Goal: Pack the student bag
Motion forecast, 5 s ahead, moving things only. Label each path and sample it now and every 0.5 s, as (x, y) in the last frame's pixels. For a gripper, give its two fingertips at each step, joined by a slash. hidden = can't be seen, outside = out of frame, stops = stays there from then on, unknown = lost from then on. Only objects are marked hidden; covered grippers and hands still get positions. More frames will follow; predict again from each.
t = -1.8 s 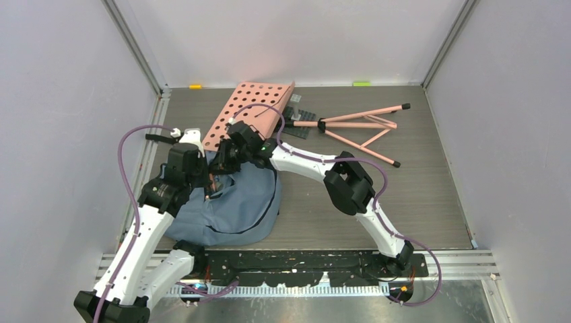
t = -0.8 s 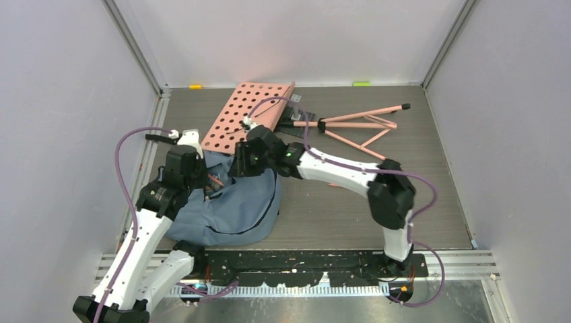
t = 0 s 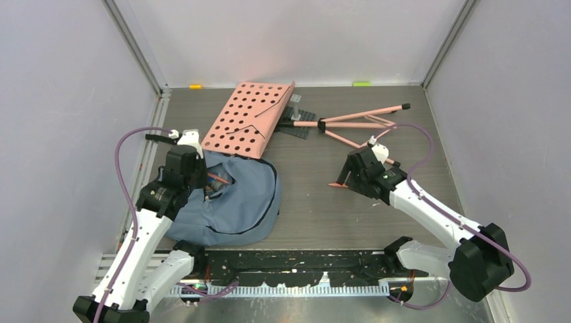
blue fabric backpack: (223, 199) (223, 199) (223, 199) (223, 199) (224, 199) (231, 201) (240, 203) (252, 207) stops
orange pencil: (218, 178) (218, 178) (218, 178) (218, 178) (219, 178) (231, 181) hidden hidden hidden (264, 192) (263, 191)
orange pencil: (347, 186) (347, 186) (347, 186) (339, 186) (326, 179) (286, 186) (259, 194) (252, 195) (256, 195) (255, 196) hidden
left gripper: (206, 186)/(203, 189) (206, 186)/(203, 189) (206, 186)/(203, 189) (206, 186)/(203, 189) (207, 186)/(205, 189) (220, 185)/(218, 189) (234, 184)/(232, 189) (249, 186)/(246, 191) (254, 191)/(251, 195) (255, 191)/(252, 196) (256, 196)/(252, 200)
right gripper: (338, 181)/(349, 189) (340, 177)/(360, 194) (343, 180)/(357, 193) (335, 183)/(344, 190) (323, 177)/(328, 182) (284, 183)/(287, 187) (256, 190)/(259, 195) (249, 189)/(252, 194) (257, 188)/(261, 193) (258, 183)/(266, 192) (260, 188)/(267, 195)

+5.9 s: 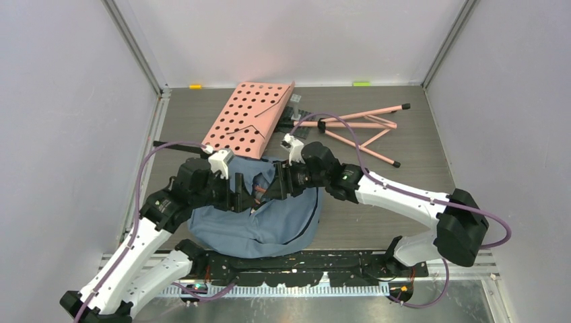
left gripper: (257, 203)/(253, 206) (256, 211)/(252, 214) (255, 214)/(252, 217) (253, 213)/(250, 216) (251, 213)/(248, 216) (248, 212)/(245, 216) (246, 212)/(243, 216) (246, 213)/(243, 216) (250, 214)/(247, 218) (254, 215)/(252, 219) (255, 215)/(252, 219)
right gripper: (262, 197)/(269, 199) (258, 202)/(265, 205) (252, 204)/(258, 207) (252, 205)/(258, 207) (252, 205)/(258, 207) (252, 207)/(259, 209) (252, 209)/(260, 210) (256, 211)/(266, 212) (262, 212)/(272, 215) (261, 213)/(271, 216) (258, 212)/(267, 214)

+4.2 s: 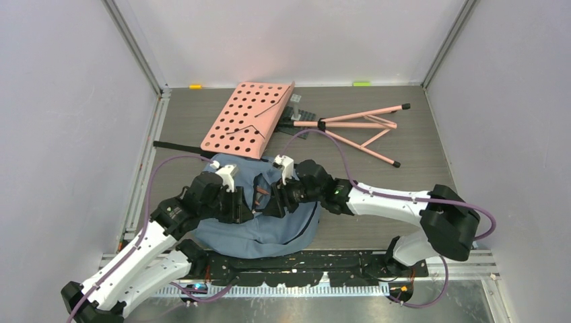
right gripper: (263, 213)/(274, 216) (259, 213)/(269, 216) (256, 210)/(265, 212) (254, 208)/(262, 210) (254, 206)/(259, 208) (256, 202)/(260, 204) (257, 199)/(261, 202) (259, 200)/(263, 202) (261, 201)/(264, 203) (263, 201)/(266, 203) (264, 192)/(267, 196)

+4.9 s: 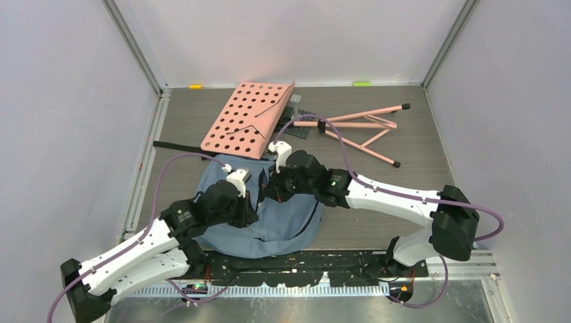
left gripper: (259, 217)/(256, 220) (256, 217)/(253, 220) (259, 208)/(256, 213) (258, 205)/(254, 210) (259, 206)/(255, 211) (261, 211)/(254, 221) (262, 215)/(254, 225) (265, 205)/(256, 221) (267, 183)/(259, 208) (261, 200)/(256, 215) (261, 207)/(256, 221)
right gripper: (264, 193)/(268, 196) (262, 187)/(266, 190) (261, 184)/(264, 187) (260, 183)/(263, 186) (260, 182)/(263, 186) (263, 179)/(267, 182) (262, 168)/(266, 172) (263, 162)/(266, 165) (264, 162)/(268, 166) (261, 162)/(265, 165) (259, 158)/(264, 163)

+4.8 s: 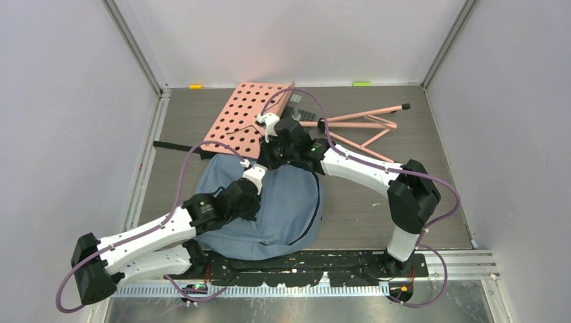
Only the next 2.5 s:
left gripper: (260, 210)/(255, 220) (265, 202)/(259, 224) (270, 194)/(262, 226) (252, 162)/(252, 195) (205, 139)/(215, 172) (181, 148)/(195, 175)
right gripper: (259, 160)/(263, 164) (259, 156)/(266, 161) (261, 151)/(270, 158) (287, 137)/(299, 148) (358, 142)/(374, 155) (385, 155)/(400, 170)

